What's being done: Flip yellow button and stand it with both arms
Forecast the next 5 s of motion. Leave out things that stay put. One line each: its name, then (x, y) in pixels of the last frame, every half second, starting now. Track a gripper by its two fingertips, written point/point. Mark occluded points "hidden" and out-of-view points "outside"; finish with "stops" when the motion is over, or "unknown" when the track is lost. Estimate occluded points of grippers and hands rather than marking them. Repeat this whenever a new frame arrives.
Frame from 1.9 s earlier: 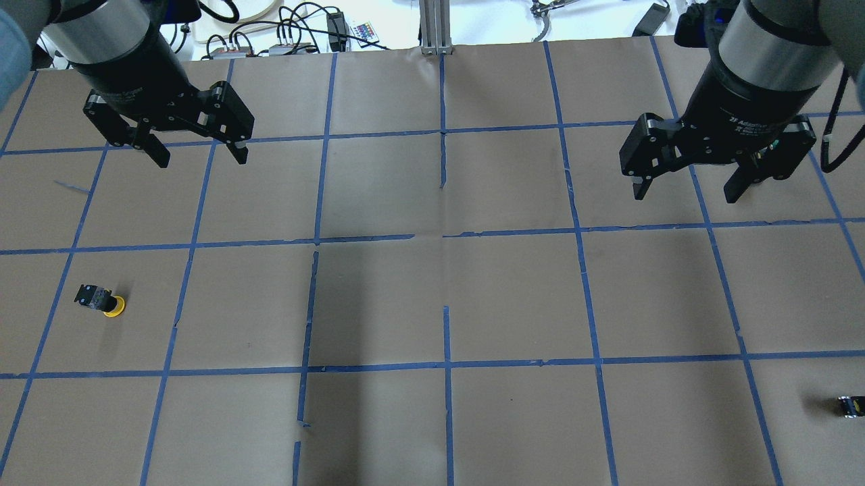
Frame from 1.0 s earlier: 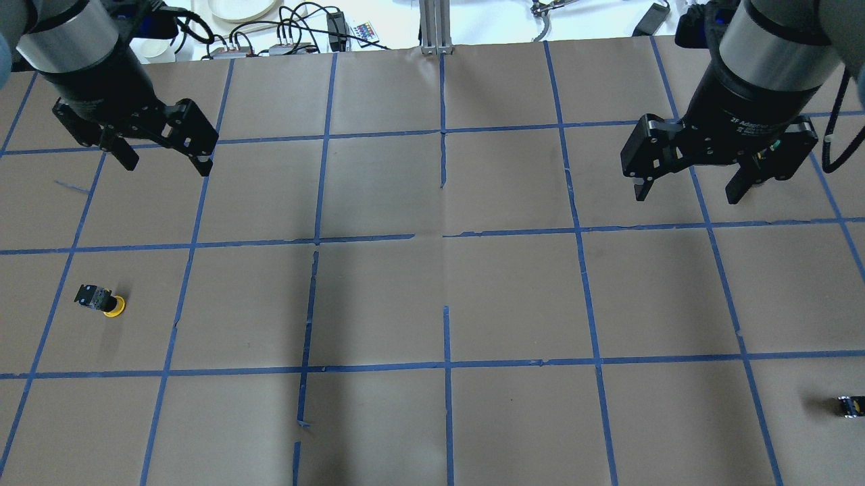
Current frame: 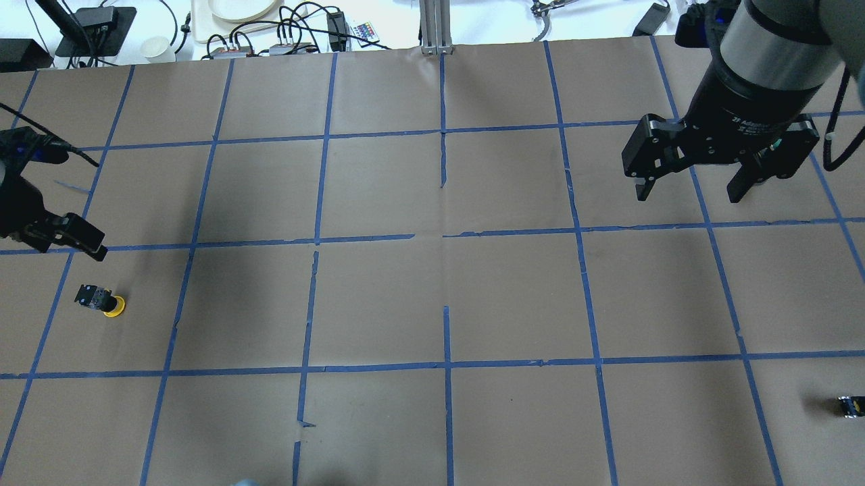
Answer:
yellow push button: (100, 301) (100, 301) (100, 301) (100, 301) (104, 299) (110, 297) (135, 288) (255, 252) (360, 219) (411, 195) (461, 171)
robot's left gripper: (49, 247)/(101, 254) (45, 276)/(91, 285) (69, 286)/(111, 295) (71, 287)/(111, 296) (83, 291)/(110, 297) (90, 296)/(105, 299) (109, 287)/(124, 290) (224, 270)/(239, 266) (358, 214)/(368, 199) (450, 184)/(458, 160) (470, 171)/(475, 143)
robot's right gripper: (644, 194)/(729, 196) (644, 194)/(728, 197) (642, 194)/(727, 197) (640, 194)/(724, 197) (639, 192)/(723, 195) (640, 194)/(724, 196) (635, 189)/(719, 200) (595, 167)/(665, 210) (592, 145)/(639, 214) (552, 133)/(580, 210) (558, 114)/(573, 191)

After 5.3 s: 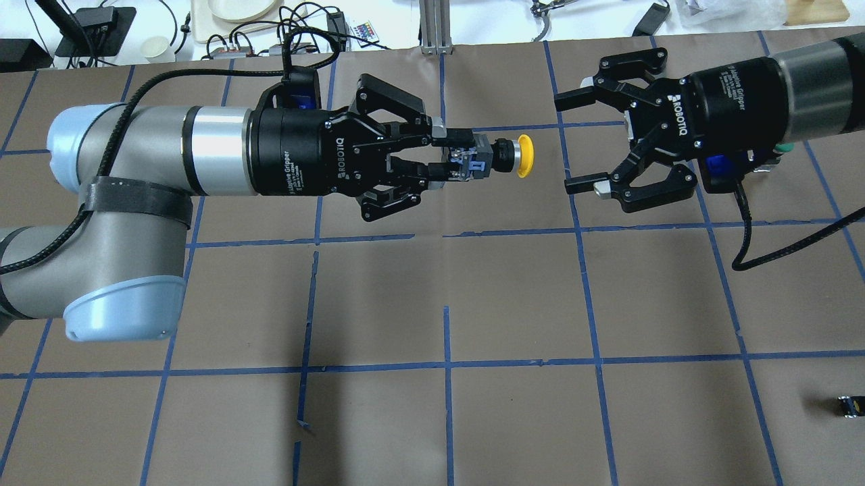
yellow push button: (489, 158) (491, 157) (491, 160) (491, 160) (491, 159) (491, 160) (491, 161) (491, 163) (491, 162) (503, 170) (550, 195)
robot's left gripper: (472, 170)/(477, 141) (475, 167)/(479, 138) (475, 173)/(479, 147) (474, 173)/(478, 146) (474, 173)/(478, 146) (474, 173)/(478, 146) (474, 173)/(478, 146) (474, 173)/(478, 146) (473, 175)/(478, 144) (454, 191)/(461, 113) (394, 161)/(394, 84)
robot's right gripper: (553, 109)/(564, 185) (536, 109)/(542, 184) (525, 111)/(530, 189) (521, 119)/(527, 197) (517, 127)/(524, 205) (513, 135)/(518, 204) (509, 143)/(513, 196) (505, 151)/(508, 186) (507, 150)/(509, 185) (512, 151)/(515, 185) (560, 173)/(569, 209)

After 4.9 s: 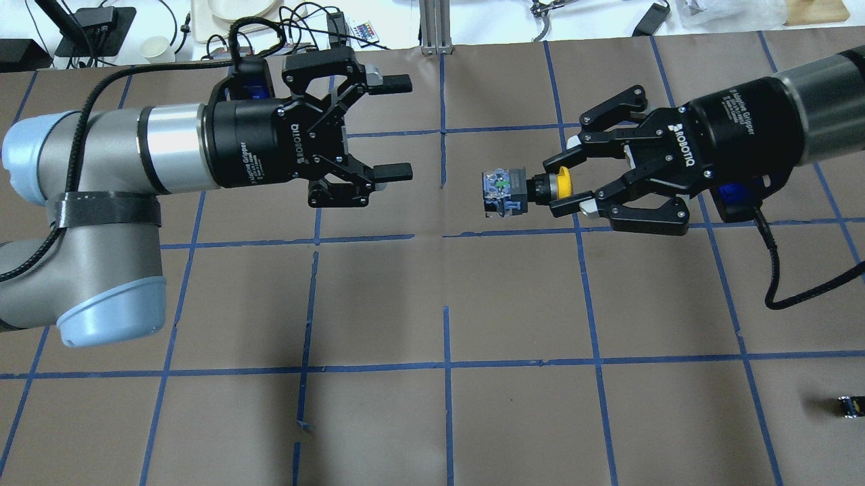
yellow push button: (526, 189) (613, 210) (701, 230) (758, 228) (796, 232) (818, 239) (824, 238) (810, 241) (806, 246) stops
robot's left gripper: (415, 167)/(414, 88) (352, 172)/(366, 109) (327, 177)/(364, 133) (276, 153)/(338, 137) (183, 164)/(253, 153) (163, 188)/(233, 176) (175, 166)/(245, 156) (182, 170)/(252, 161) stops
robot's right gripper: (541, 172)/(549, 208) (611, 189)/(627, 224) (702, 223)/(733, 243) (755, 214)/(789, 218) (796, 219)/(827, 219) (818, 228)/(847, 226) (825, 227)/(852, 224) (812, 232)/(836, 229) (808, 238)/(831, 235) stops

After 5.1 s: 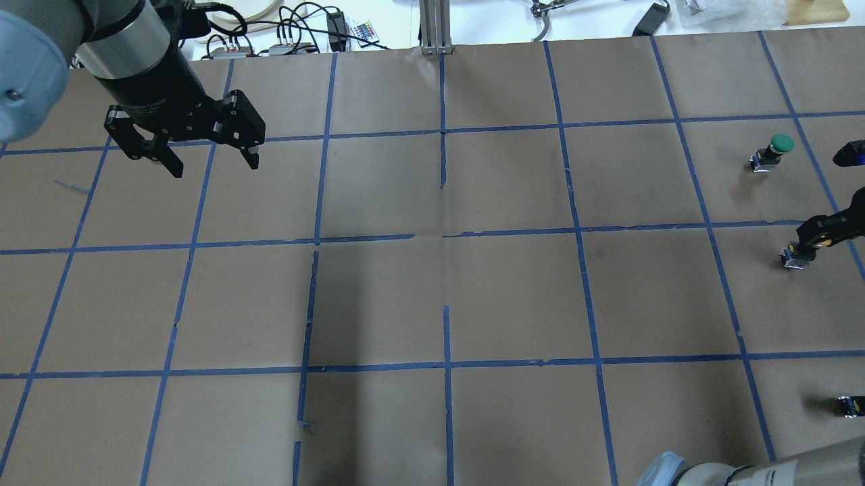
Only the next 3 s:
robot's left gripper: (184, 172)/(253, 164) (185, 173)/(253, 165) (183, 172)/(252, 164) (181, 171)/(250, 162) (177, 161)/(246, 154) (172, 153)/(242, 148) (156, 143)/(228, 140)
robot's right gripper: (808, 242)/(831, 239) (803, 242)/(840, 238) (809, 239)/(855, 234) (815, 217)/outside (726, 201)/(798, 206) (658, 198)/(738, 199) (628, 187)/(707, 190)

